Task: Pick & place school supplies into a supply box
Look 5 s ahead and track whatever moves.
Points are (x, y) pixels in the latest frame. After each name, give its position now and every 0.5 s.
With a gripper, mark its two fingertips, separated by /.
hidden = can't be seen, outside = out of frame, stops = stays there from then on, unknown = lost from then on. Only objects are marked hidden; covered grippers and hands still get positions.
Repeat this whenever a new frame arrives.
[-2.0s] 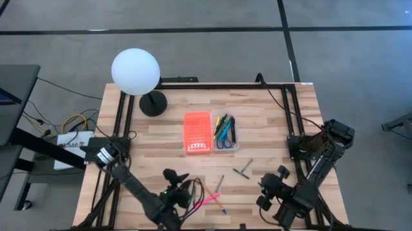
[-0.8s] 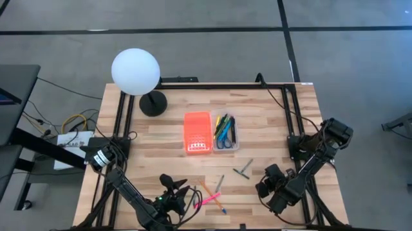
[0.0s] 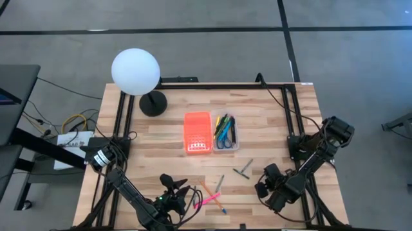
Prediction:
teal crayon: hidden hidden hidden (260, 174) hidden hidden hidden (223, 129) stops
robot's left gripper: (188, 179)/(190, 185) (188, 179)/(190, 185) (188, 180)/(190, 185) (188, 180)/(190, 185) (188, 180)/(190, 185) (188, 180)/(190, 185) (190, 178)/(192, 184) (190, 174)/(192, 180) (191, 183)/(194, 189) (194, 190)/(197, 195) (193, 185)/(197, 191)
robot's right gripper: (270, 183)/(271, 183) (270, 182)/(270, 182) (266, 177)/(266, 177) (252, 166)/(252, 166) (232, 144)/(232, 144) (225, 128)/(225, 128) (224, 125)/(226, 124) (222, 131)/(226, 127) (238, 149)/(241, 143) (254, 165)/(256, 160) (253, 165)/(256, 159)

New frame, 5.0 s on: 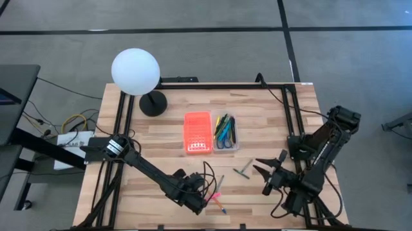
robot's left gripper: (193, 185)/(197, 191) (192, 189)/(196, 195) (186, 192)/(190, 197) (183, 195)/(186, 198) (186, 192)/(187, 193) (188, 189)/(188, 190) (190, 180)/(190, 180) (206, 150)/(206, 151) (222, 129)/(222, 129) (221, 121)/(222, 122) (218, 123)/(221, 127)

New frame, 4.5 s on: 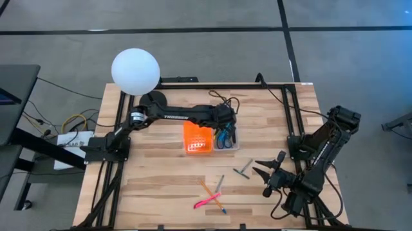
robot's left gripper: (221, 121)/(222, 122) (218, 123)/(221, 127) (199, 140)/(201, 145) (188, 163)/(190, 167) (186, 167)/(188, 172) stops
robot's right gripper: (253, 167)/(255, 162) (253, 169)/(254, 163) (250, 167)/(252, 162) (247, 160)/(251, 157) (249, 160)/(253, 158) (247, 162)/(251, 160) (246, 164)/(250, 162) (249, 170)/(253, 167) (252, 171)/(255, 168) (254, 169)/(255, 169) (257, 166)/(257, 166)

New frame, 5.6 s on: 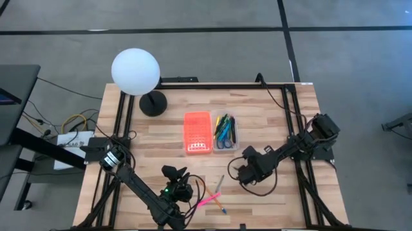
robot's left gripper: (186, 167)/(188, 171) (186, 167)/(188, 171) (186, 167)/(188, 171) (186, 167)/(188, 171) (187, 167)/(189, 172) (188, 165)/(190, 169) (196, 172)/(198, 177) (207, 194)/(207, 201) (210, 193)/(211, 200) (208, 197)/(209, 203) (208, 197)/(208, 203)
robot's right gripper: (254, 160)/(254, 160) (245, 151)/(245, 151) (229, 130)/(229, 130) (222, 123)/(223, 122) (222, 128)/(225, 126) (232, 144)/(234, 140) (244, 171)/(245, 167) (253, 173)/(254, 169) (255, 169)/(256, 165) stops

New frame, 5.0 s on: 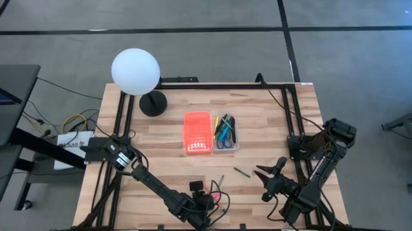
pink pen: (207, 200) (208, 201) (209, 189) hidden hidden hidden (225, 129) stops
robot's left gripper: (208, 197)/(208, 203) (208, 198)/(209, 199) (209, 188)/(209, 189) (214, 153)/(215, 154) (222, 132)/(223, 133) (224, 124)/(225, 125) (223, 125)/(227, 129) (208, 133)/(210, 139) (196, 154)/(198, 159) (180, 166)/(184, 171) (182, 173)/(186, 178)
robot's right gripper: (255, 170)/(256, 166) (255, 170)/(256, 166) (255, 170)/(256, 166) (255, 170)/(256, 166) (255, 169)/(257, 165) (255, 169)/(257, 165) (254, 171)/(256, 166) (252, 168)/(253, 164) (250, 169)/(252, 165) (246, 166)/(248, 162) (240, 162)/(242, 158)

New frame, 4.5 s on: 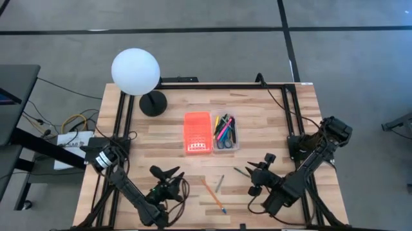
robot's left gripper: (180, 166)/(184, 171) (182, 173)/(186, 178) (201, 181)/(204, 186) (227, 203)/(225, 210) (221, 199)/(220, 205) (209, 184)/(208, 191) (180, 157)/(181, 164) (175, 154)/(177, 161) stops
robot's right gripper: (246, 166)/(248, 162) (240, 162)/(242, 158) (241, 161)/(243, 157) (243, 163)/(245, 159) (246, 162)/(248, 158) (246, 162)/(248, 158) (242, 160)/(244, 156) (238, 163)/(240, 159) (240, 169)/(242, 165) stops

